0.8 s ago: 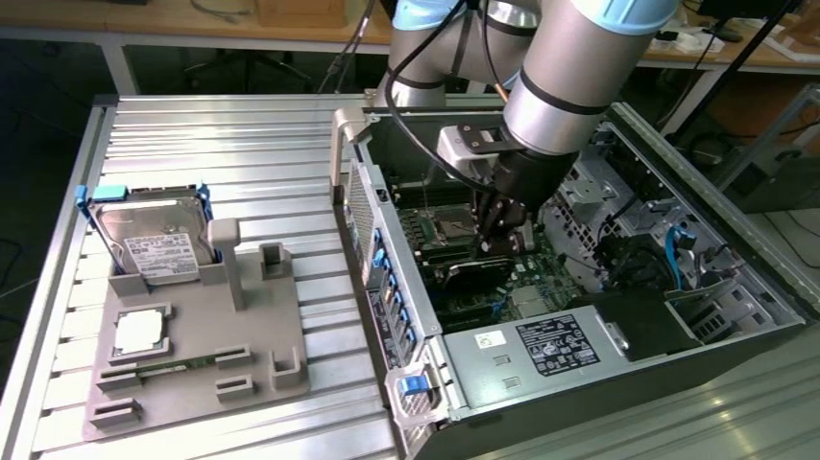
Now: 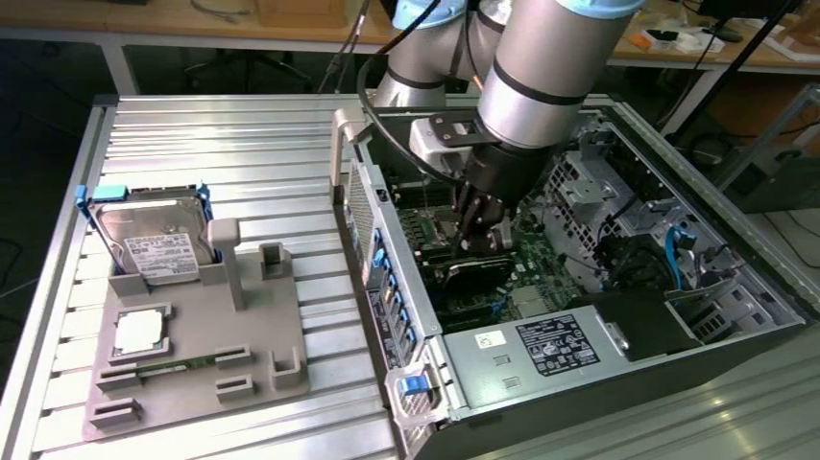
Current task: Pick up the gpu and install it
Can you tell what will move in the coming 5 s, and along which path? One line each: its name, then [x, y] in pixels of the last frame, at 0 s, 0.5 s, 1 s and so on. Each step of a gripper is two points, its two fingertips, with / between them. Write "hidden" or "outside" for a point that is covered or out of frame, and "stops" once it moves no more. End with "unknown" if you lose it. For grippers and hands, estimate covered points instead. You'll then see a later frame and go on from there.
gripper: [461, 254]/[461, 254] [451, 240]/[451, 240] [419, 250]/[420, 250] [415, 252]/[415, 252] [407, 257]/[407, 258] stops

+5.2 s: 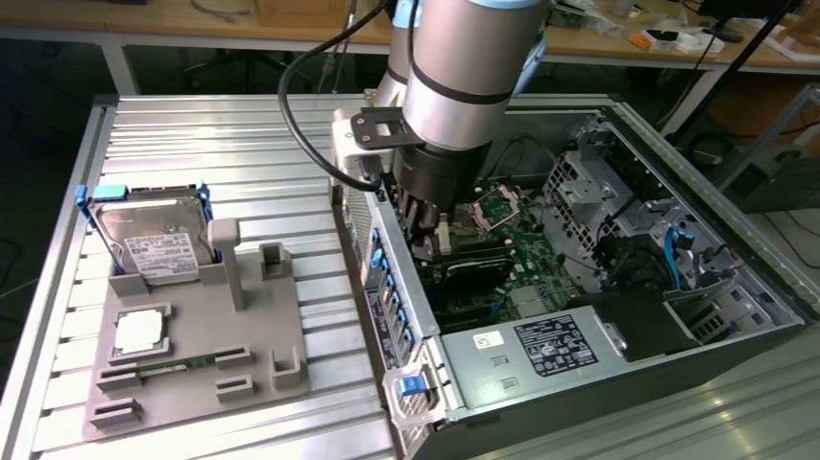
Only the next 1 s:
gripper: [406, 256]/[407, 257] [420, 254]/[420, 254] [437, 252]/[437, 252]

